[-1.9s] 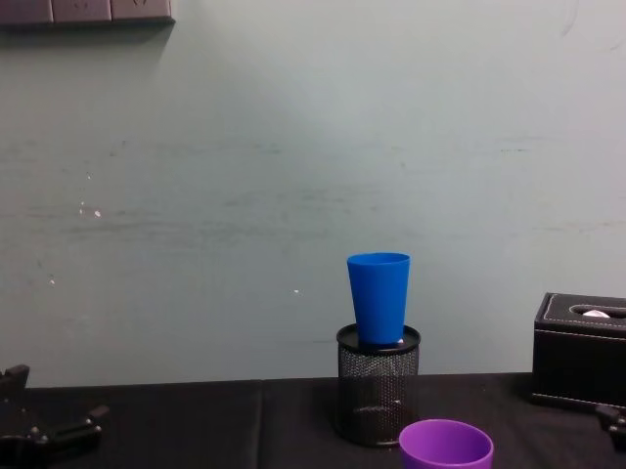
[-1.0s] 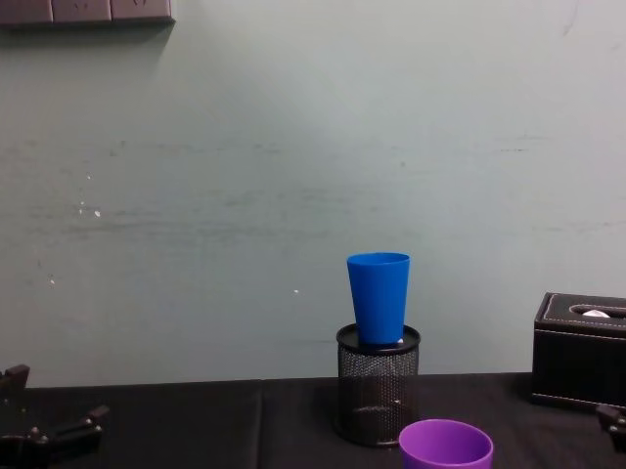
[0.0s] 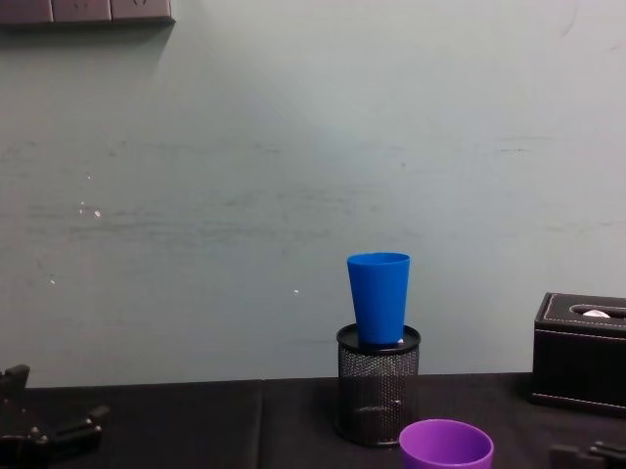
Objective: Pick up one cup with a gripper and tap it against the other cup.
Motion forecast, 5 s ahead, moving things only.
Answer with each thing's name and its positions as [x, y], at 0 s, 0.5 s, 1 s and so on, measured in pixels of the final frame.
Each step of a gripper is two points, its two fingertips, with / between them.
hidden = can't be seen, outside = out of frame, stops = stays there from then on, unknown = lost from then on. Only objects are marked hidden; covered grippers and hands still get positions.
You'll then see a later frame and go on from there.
purple plastic cup: [445, 457] [445, 457] [443, 457] [443, 456] [445, 456] [445, 456] [447, 456] [448, 456] [438, 401] [425, 331] [418, 301]
robot's right gripper: outside/[552, 462] outside/[515, 454] outside/[496, 437] outside/[472, 428] outside/[461, 423] outside/[460, 429] outside/[459, 430] outside/[453, 434] [418, 433]/[451, 400] [397, 291]/[430, 273] [386, 269]/[418, 251]

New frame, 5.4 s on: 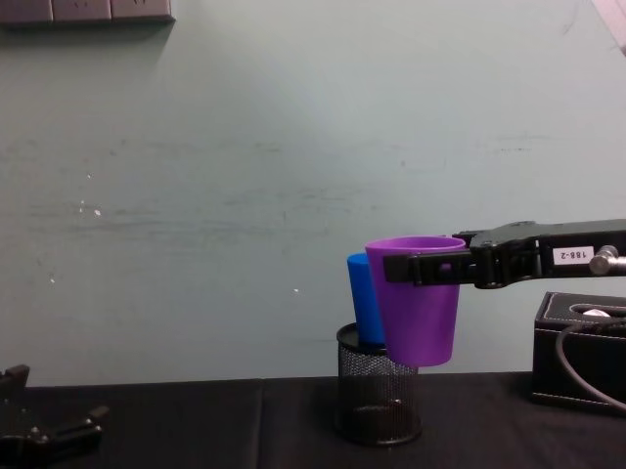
purple plastic cup: [417, 299] [417, 299] [417, 299] [417, 299] [417, 299] [417, 299] [417, 299] [416, 298] [416, 297] [410, 294] [389, 286]
robot's right gripper: [387, 269]/[419, 251] [387, 269]/[419, 251] [387, 269]/[419, 251] [387, 269]/[419, 251] [387, 269]/[419, 251] [387, 269]/[419, 251] [387, 269]/[419, 251] [387, 269]/[419, 251] [387, 269]/[419, 251] [381, 264]/[416, 248] [361, 256]/[398, 246]

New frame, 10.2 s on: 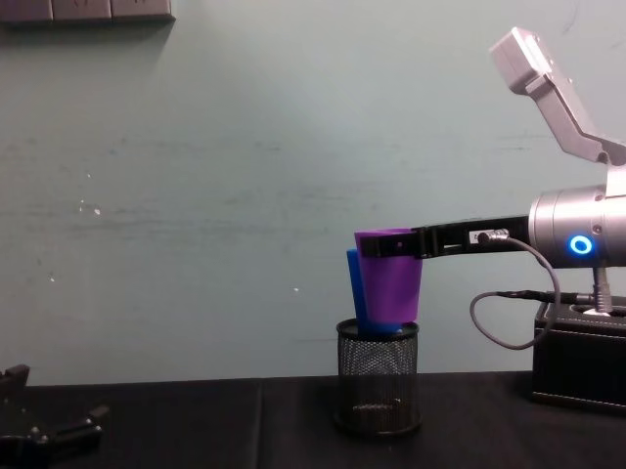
purple plastic cup: [389, 275] [390, 271] [403, 296] [415, 319] stops
robot's right gripper: [364, 247]/[400, 239] [362, 241]/[397, 235] [390, 258]/[421, 252] [387, 287]/[414, 268] stops

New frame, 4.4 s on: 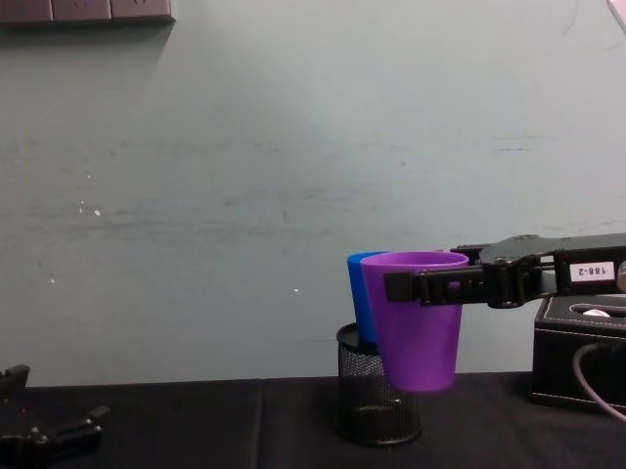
purple plastic cup: [416, 320] [416, 320] [414, 328] [407, 371] [409, 422] [415, 456] [417, 463] stops
robot's right gripper: [387, 287]/[415, 267] [387, 287]/[415, 266] [387, 287]/[415, 267] [376, 324]/[404, 299] [381, 417]/[407, 380] outside/[417, 432] outside/[411, 455] outside/[418, 447] outside/[420, 445] [391, 415]/[428, 371] [481, 385]/[545, 352]

